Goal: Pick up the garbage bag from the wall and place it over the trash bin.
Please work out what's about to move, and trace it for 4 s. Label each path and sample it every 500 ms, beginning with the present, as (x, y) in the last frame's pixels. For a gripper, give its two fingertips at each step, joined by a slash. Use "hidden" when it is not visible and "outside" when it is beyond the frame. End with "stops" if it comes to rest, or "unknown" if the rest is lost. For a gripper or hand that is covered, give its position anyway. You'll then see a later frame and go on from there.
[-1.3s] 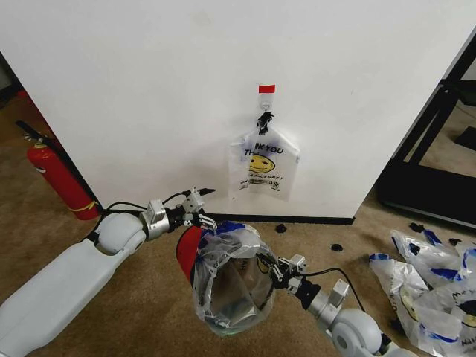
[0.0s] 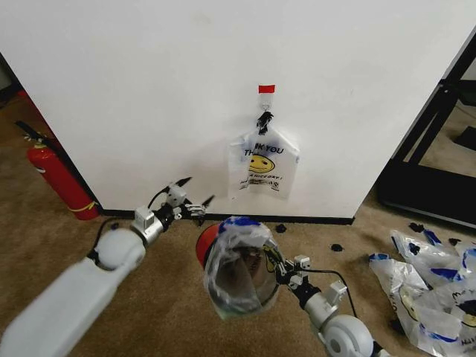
red trash bin: (237, 264) (240, 255) (239, 251) (236, 251) stops
translucent smiley-face garbage bag: (241, 266) (241, 255) (239, 248) (235, 244) stops
robot's left gripper: (192, 179)/(213, 196) (156, 202)/(180, 216) (165, 217)/(189, 231) (168, 218)/(192, 232) (164, 212)/(189, 225) (153, 202)/(182, 203) (135, 198)/(167, 197) (128, 199)/(161, 198) unknown
robot's right gripper: (268, 250)/(267, 250) (273, 249)/(272, 249) (268, 260)/(268, 260) (266, 254)/(261, 251) (281, 257)/(262, 250) (322, 215)/(290, 220) (369, 226)/(328, 226) (364, 227)/(324, 226) unknown

